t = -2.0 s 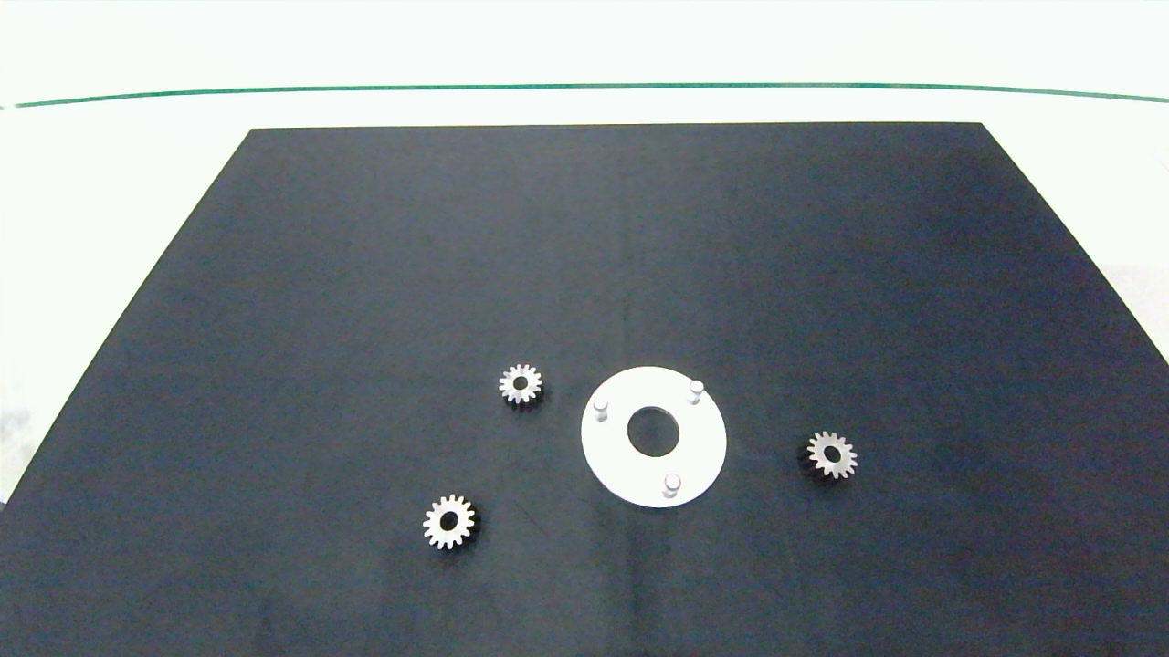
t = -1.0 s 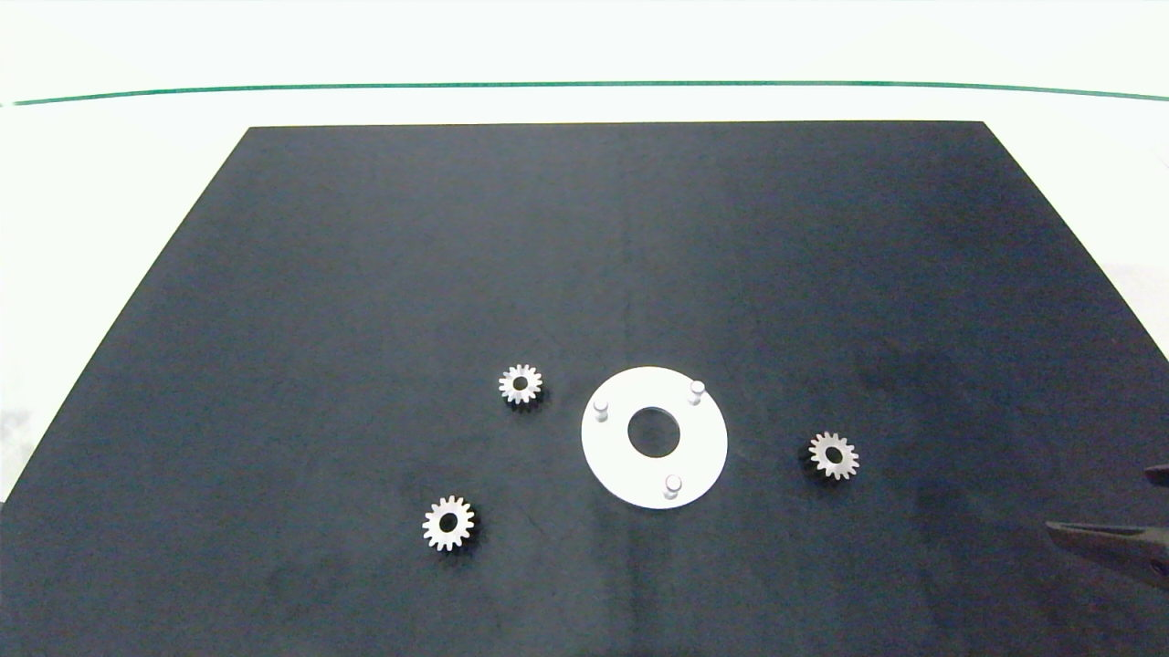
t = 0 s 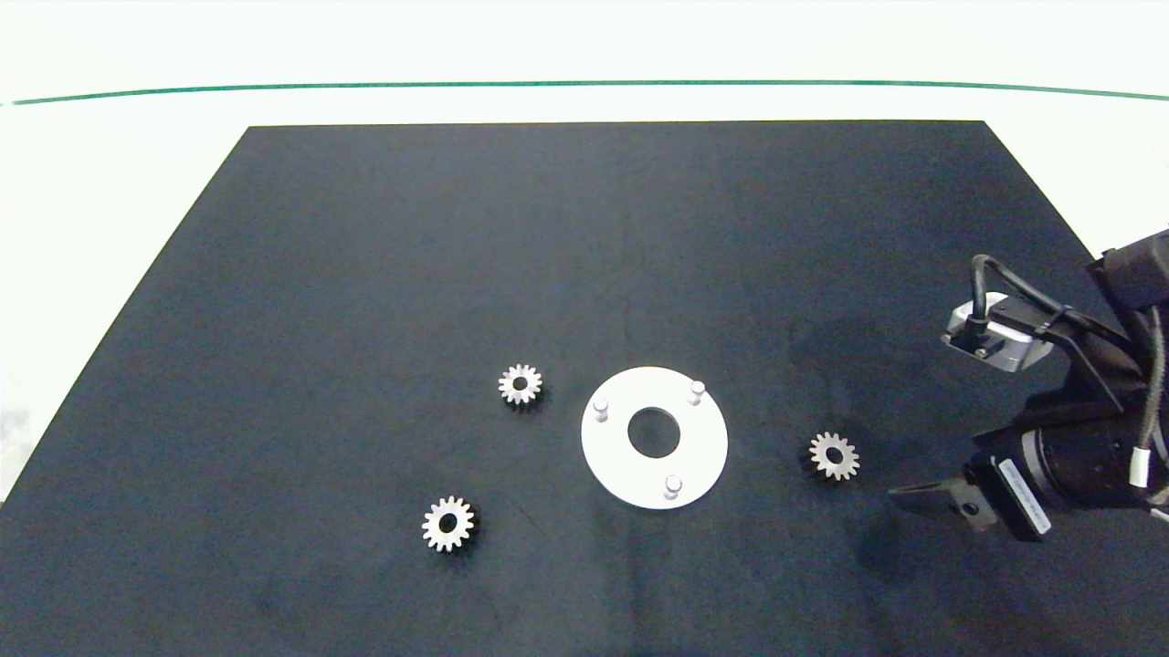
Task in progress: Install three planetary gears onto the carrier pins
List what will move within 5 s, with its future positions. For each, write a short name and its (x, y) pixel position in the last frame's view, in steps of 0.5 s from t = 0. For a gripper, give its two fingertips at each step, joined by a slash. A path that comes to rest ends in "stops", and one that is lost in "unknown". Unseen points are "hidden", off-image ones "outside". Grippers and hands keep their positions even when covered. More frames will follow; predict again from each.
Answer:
small silver gear: (833, 456) (832, 455) (831, 453) (831, 453) (830, 452) (829, 451) (828, 451) (827, 451) (810, 439) (777, 416) (744, 394)
robot's right gripper: (898, 490)/(981, 433) (844, 484)/(921, 427) (809, 479)/(874, 427) (804, 469)/(857, 427) (809, 466)/(851, 433) (814, 461)/(845, 437) (818, 461)/(837, 445) (823, 457)/(832, 450) (829, 446)/(833, 443) (839, 385)/(844, 381) (753, 370)/(757, 366)

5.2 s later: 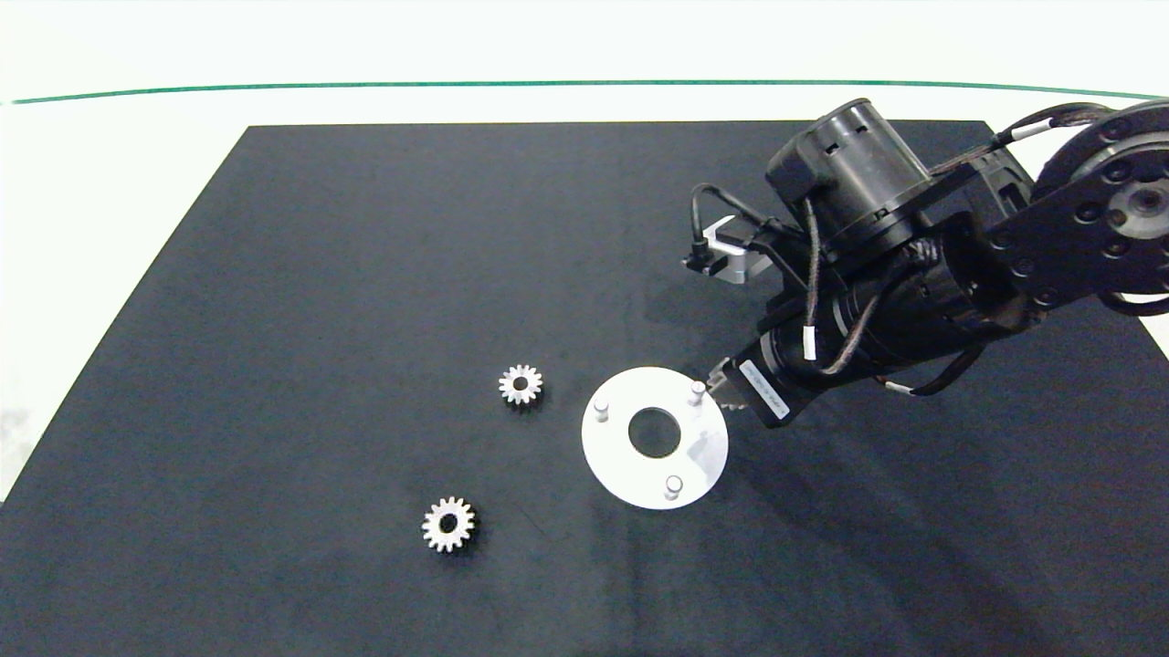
small silver gear: (731, 385) (712, 379) (696, 381) (694, 378) (694, 381) (696, 384) (697, 385) (696, 386) (694, 387) hidden (694, 387)
robot's right gripper: (735, 374)/(739, 370) (711, 364)/(715, 360) (698, 374)/(702, 371) (694, 374)/(698, 371) (696, 377)/(700, 373) (704, 381)/(708, 377) (698, 374)/(703, 371) (697, 374)/(701, 370) (662, 408)/(729, 348) (687, 409)/(757, 344) (925, 386)/(1017, 304)

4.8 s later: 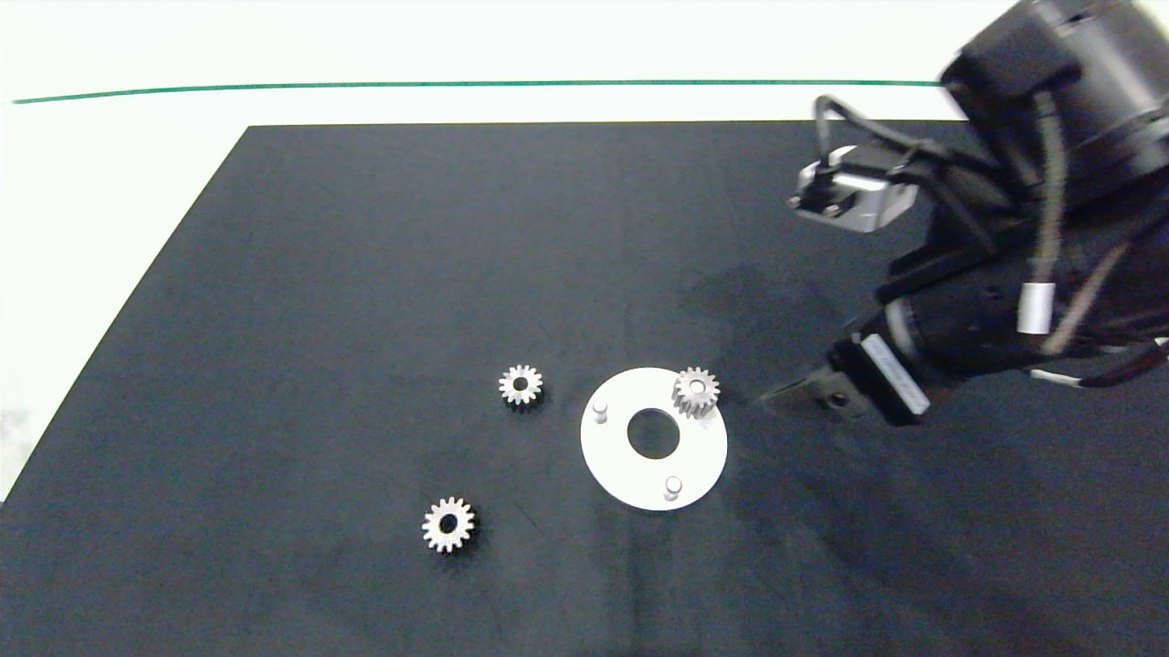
robot's left gripper: outside outside (37, 596)/outside (245, 535)/outside (396, 511)/(459, 655) (443, 490)/(511, 609) (430, 484)/(496, 589) (415, 487)/(480, 583) (422, 499)/(475, 578) (437, 495)/(480, 557) (441, 507)/(474, 555)
robot's right gripper: (778, 394)/(860, 319) outside outside stops

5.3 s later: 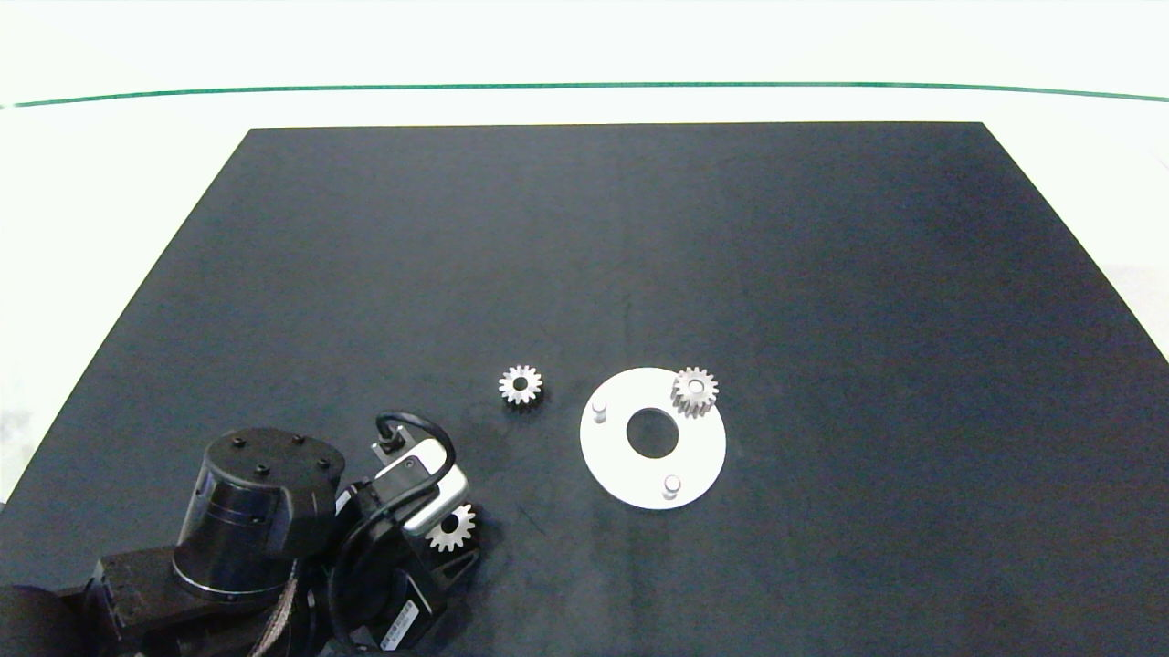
small silver gear: (449, 526) (452, 527) (455, 527) (460, 524) (519, 520) (577, 517) (612, 515) hidden hidden hidden hidden
robot's left gripper: (443, 519)/(470, 560) (449, 528)/(466, 554) (455, 533)/(463, 545) (462, 533)/(466, 538) (526, 514)/(531, 521) (564, 509)/(568, 516) (655, 543)/(659, 551) (710, 539)/(715, 547) (687, 492)/(691, 500) (678, 489)/(682, 496) (675, 491)/(679, 498)

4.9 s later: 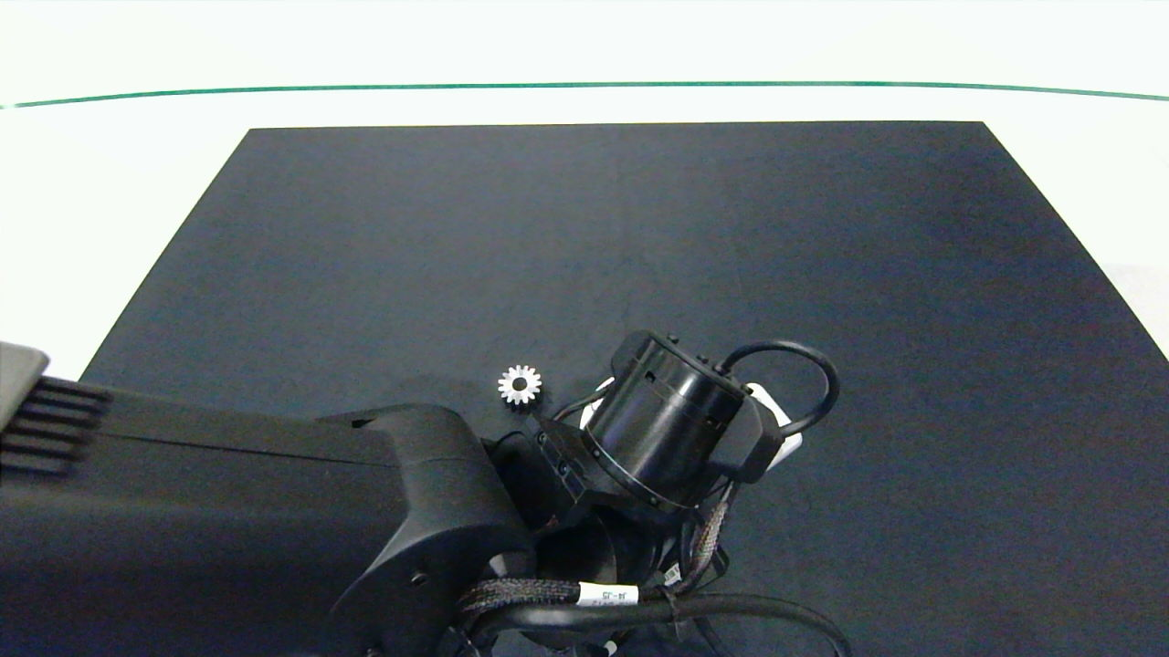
robot's left gripper: (675, 490)/(679, 496) (673, 493)/(677, 499) (677, 487)/(681, 493) (677, 491)/(682, 497) (676, 482)/(680, 488) (672, 485)/(676, 491) (641, 439)/(709, 545) (645, 438)/(713, 544) (654, 401)/(728, 508) (623, 367)/(694, 471) (612, 387)/(680, 492)

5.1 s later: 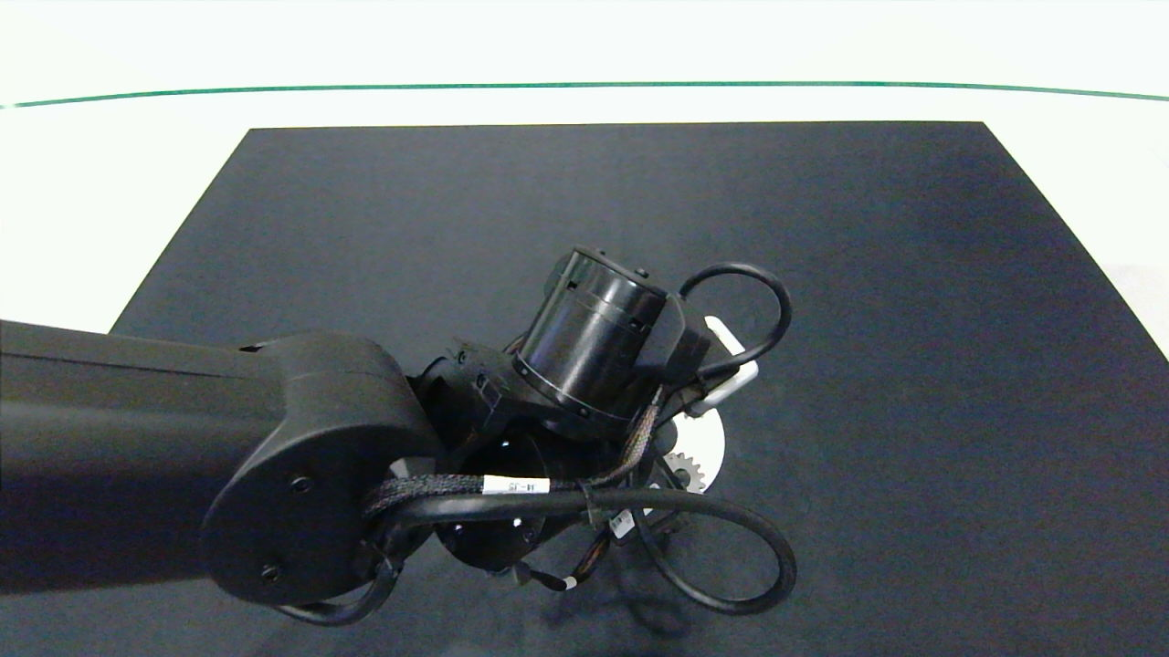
robot's left gripper: (612, 388)/(680, 492) (607, 382)/(674, 483) (604, 379)/(671, 481) (526, 349)/(590, 437) (493, 344)/(556, 423) (506, 355)/(565, 429) (500, 360)/(555, 427) (499, 365)/(545, 420) (500, 368)/(537, 412) (502, 374)/(530, 407) (507, 380)/(525, 402)

